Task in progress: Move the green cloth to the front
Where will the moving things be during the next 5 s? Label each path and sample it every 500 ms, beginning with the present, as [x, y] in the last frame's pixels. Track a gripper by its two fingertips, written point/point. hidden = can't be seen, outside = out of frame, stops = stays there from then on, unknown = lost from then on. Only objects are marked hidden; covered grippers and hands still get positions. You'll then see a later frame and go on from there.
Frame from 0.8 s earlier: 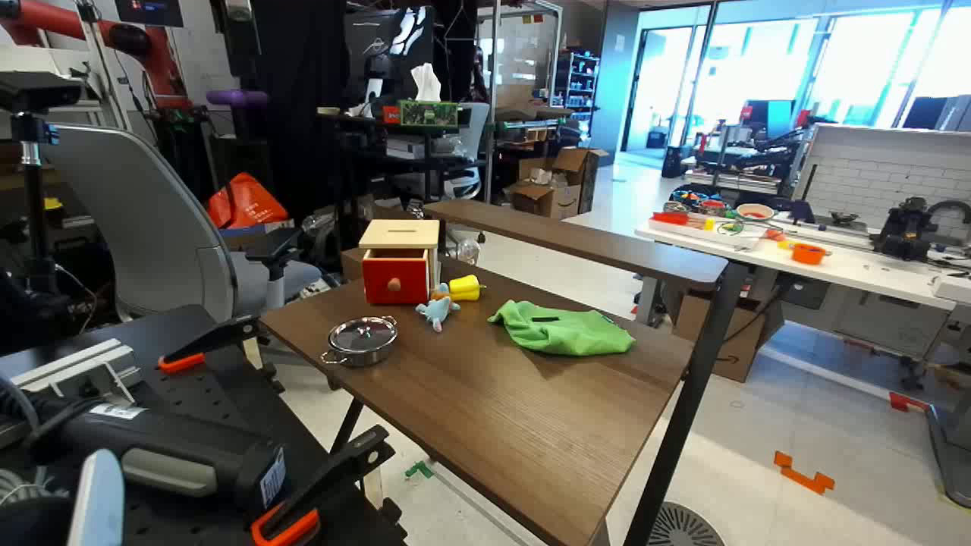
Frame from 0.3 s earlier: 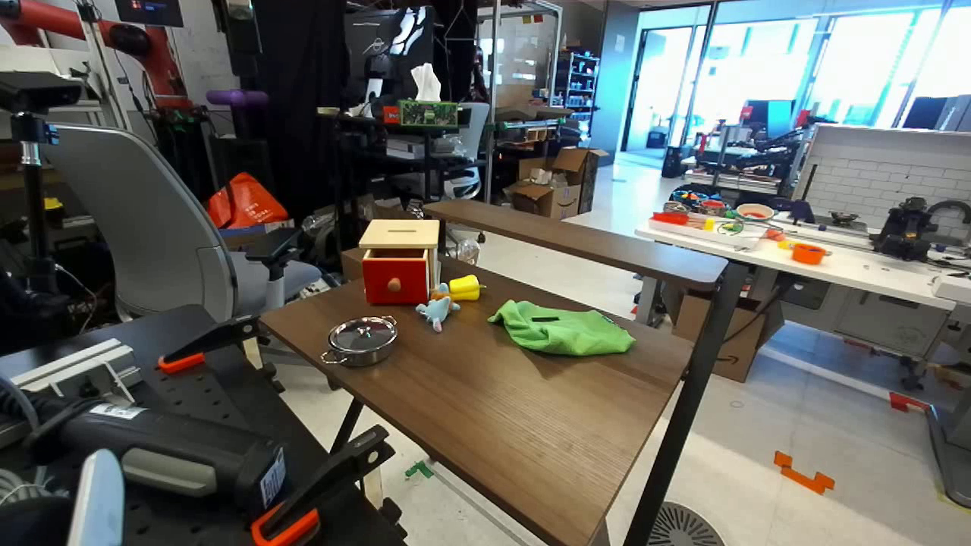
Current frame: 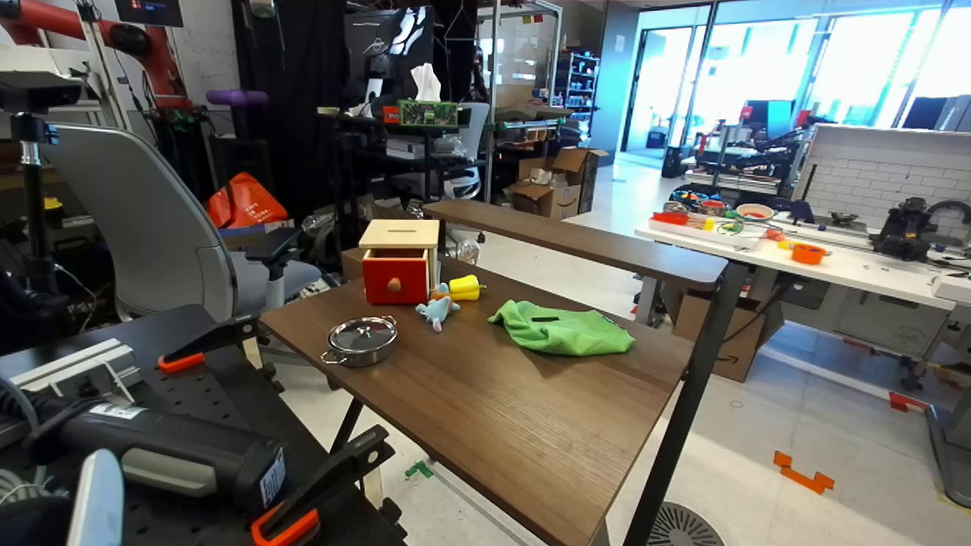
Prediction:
gripper: [275, 51]/[278, 69] [394, 79]/[387, 82] [497, 152]/[485, 143] [529, 213]/[515, 200] [535, 253]/[523, 238] [546, 283]/[536, 264] [546, 302]/[537, 283] [544, 312]/[535, 293] [543, 317]/[534, 300] stops

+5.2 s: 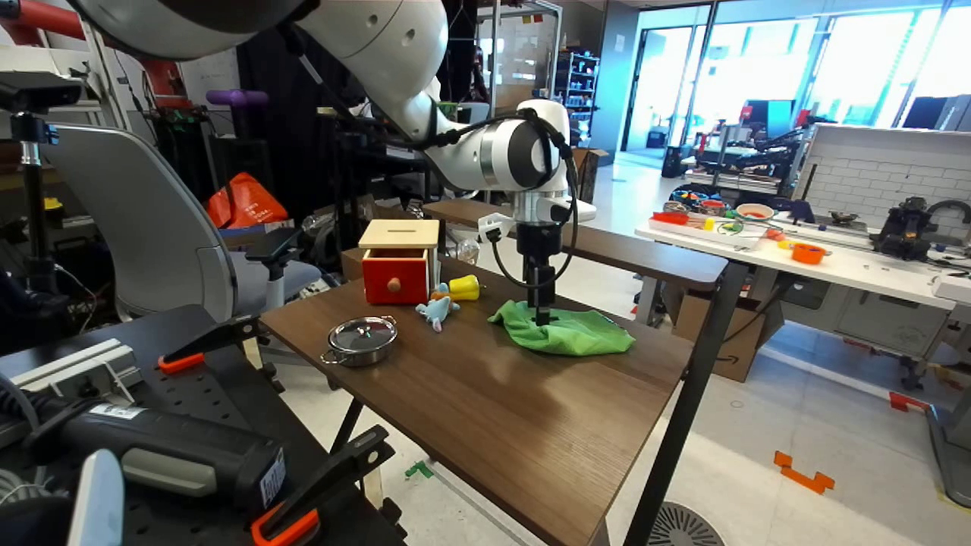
green cloth: [560, 329] [561, 331] [562, 333] [564, 330] [558, 312] [544, 290] [534, 323] [522, 360] [510, 378] [499, 378] [490, 378]
gripper: [543, 324]/[535, 307] [542, 329]/[535, 313] [541, 329]/[538, 322] [542, 325]/[541, 324] [548, 284]/[548, 284] [543, 260]/[543, 260] [534, 313]/[533, 312] [517, 387]/[516, 386] [491, 421]/[487, 407] [485, 403]/[476, 373] [484, 307]/[474, 282]

